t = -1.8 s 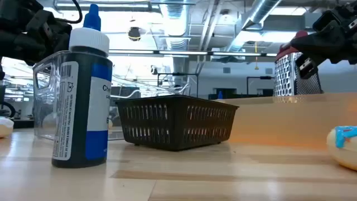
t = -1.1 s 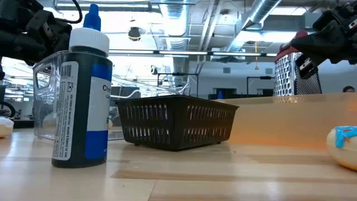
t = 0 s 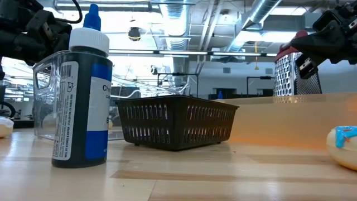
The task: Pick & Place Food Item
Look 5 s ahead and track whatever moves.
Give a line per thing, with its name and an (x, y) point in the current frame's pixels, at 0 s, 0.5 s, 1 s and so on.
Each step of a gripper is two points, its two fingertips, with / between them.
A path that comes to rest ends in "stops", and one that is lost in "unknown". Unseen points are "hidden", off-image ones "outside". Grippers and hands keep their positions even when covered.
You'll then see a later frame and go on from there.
robot's left gripper: (100, 66)/(99, 62) (106, 53)/(106, 48) (107, 48)/(107, 43) (111, 34)/(110, 28) (100, 15)/(99, 10) outside outside (106, 42)/(108, 40) (89, 73)/(88, 74) (104, 78)/(97, 77) (114, 92)/(107, 91)
robot's right gripper: (291, 44)/(291, 44) (291, 44)/(291, 44) (290, 44)/(290, 44) outside (286, 11)/(286, 12) (290, 6)/(290, 6) (290, 4)/(290, 5) outside outside outside outside

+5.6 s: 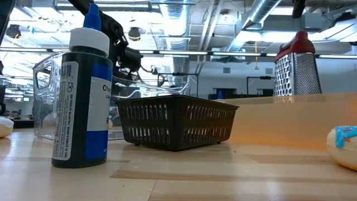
pale green iced donut: (100, 123) (100, 123) (102, 123) (105, 123) (109, 122) (113, 118) (144, 52) (171, 8) (179, 2) (182, 0) (182, 0)
robot's left gripper: (103, 110)/(96, 109) (102, 119)/(95, 119) (108, 119)/(103, 120) (106, 119)/(102, 120) (104, 124)/(101, 125) (116, 119)/(117, 118) (146, 59)/(148, 56) (166, 10)/(170, 6) outside outside outside

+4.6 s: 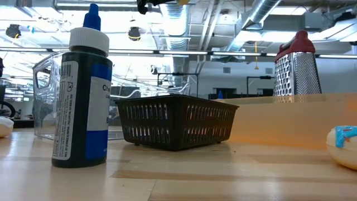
pale green iced donut: (182, 0) (182, 0) (182, 0) (182, 0) (182, 0) (184, 0) (184, 0) (203, 5) (218, 17) (204, 52) (201, 68)
robot's right gripper: outside outside outside outside outside outside outside outside (217, 6)/(223, 15) (198, 39)/(207, 47) (195, 63)/(203, 72)

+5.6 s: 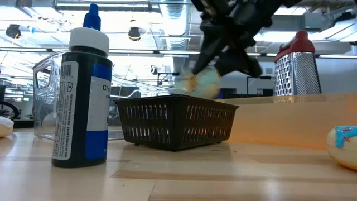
pale green iced donut: (197, 87) (200, 91) (201, 98) (202, 103) (202, 106) (203, 101) (199, 104) (198, 106) (195, 110) (188, 123) (188, 125)
robot's right gripper: (195, 74)/(202, 83) (197, 80)/(204, 89) (197, 88)/(204, 96) (195, 89)/(204, 98) (194, 91)/(203, 99) (196, 85)/(197, 86) (189, 74)/(189, 75) (190, 93)/(193, 95) (193, 87)/(199, 93) (210, 77)/(219, 85) outside

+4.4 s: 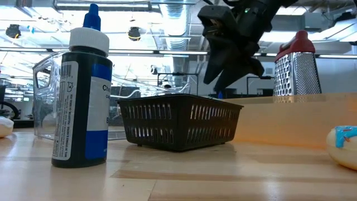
blue iced donut: (353, 147) (353, 147) (353, 147) (353, 147) (355, 147) (355, 147) (355, 147) (356, 139) (355, 145) (346, 118) (224, 51)
robot's right gripper: (206, 83)/(214, 90) (306, 12)/(311, 37) outside outside outside outside outside outside outside outside (223, 40)/(237, 48)

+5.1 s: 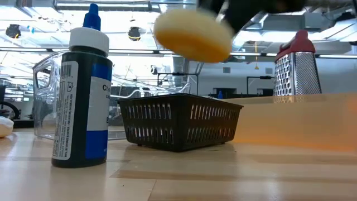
blue iced donut: (194, 36) (197, 59) (201, 82) (198, 93) (195, 104) (192, 113) stops
black plastic basket: (180, 122) (180, 122) (180, 122) (183, 122) (185, 123) stops
robot's left gripper: outside outside outside outside outside outside outside outside (16, 25)/outside outside outside
robot's right gripper: (203, 47)/(215, 53) (199, 70)/(208, 71) (207, 84)/(216, 84) (198, 90)/(208, 90) (199, 110)/(209, 109) (203, 99)/(223, 98) (202, 81)/(219, 81) (212, 14)/(235, 25) outside outside outside

